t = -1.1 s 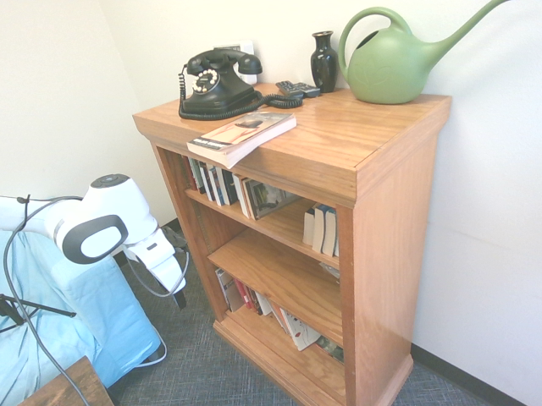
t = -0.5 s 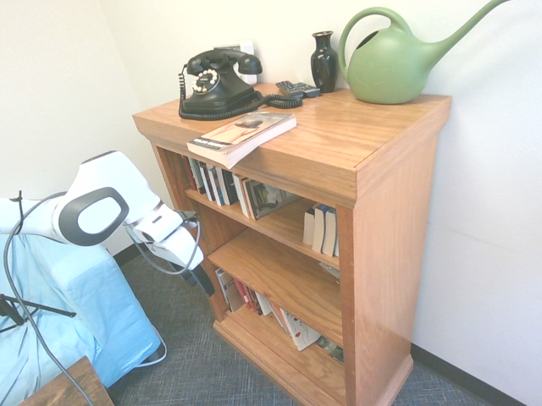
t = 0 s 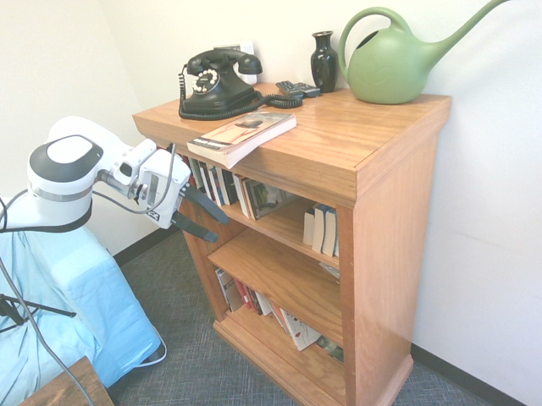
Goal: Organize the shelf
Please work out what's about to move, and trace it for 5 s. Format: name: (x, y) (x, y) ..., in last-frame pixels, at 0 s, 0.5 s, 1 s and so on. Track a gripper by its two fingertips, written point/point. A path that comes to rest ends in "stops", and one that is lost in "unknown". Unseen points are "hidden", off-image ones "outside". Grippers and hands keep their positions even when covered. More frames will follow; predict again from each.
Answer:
paperback book with bowler hat cover: (242, 137) (242, 137) (242, 137) (242, 137) (242, 137) (243, 136) (240, 135) (213, 145) (183, 174) (187, 216) (216, 239)
gripper: (224, 216)/(215, 234) (208, 143)/(210, 177) (226, 136)/(226, 169) (227, 120)/(228, 154) (231, 124)/(231, 153) (234, 132)/(234, 148) (232, 137)/(232, 141) (207, 136)/(207, 139) (166, 179)/(166, 181) (176, 231)/(175, 232) (209, 247)/(207, 248)

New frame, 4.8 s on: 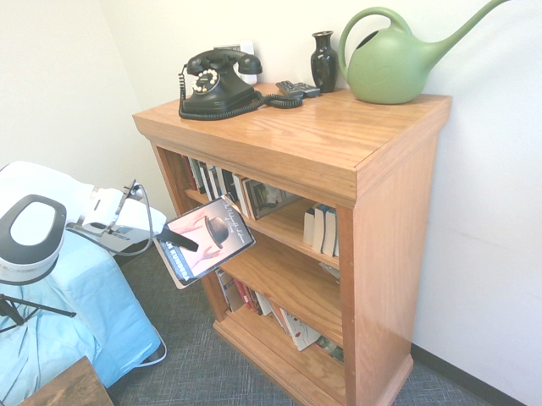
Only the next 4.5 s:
paperback book with bowler hat cover: (203, 240) (235, 237) (245, 222) (252, 215) (252, 208) (258, 205) stops
gripper: (196, 247)/(195, 247) (226, 241)/(224, 241) (235, 226)/(233, 227) (241, 218)/(239, 218) (242, 212)/(240, 212) (249, 209)/(247, 208) (253, 209)/(251, 208) (254, 208)/(252, 207) (254, 208)/(252, 208) (256, 210)/(247, 207)

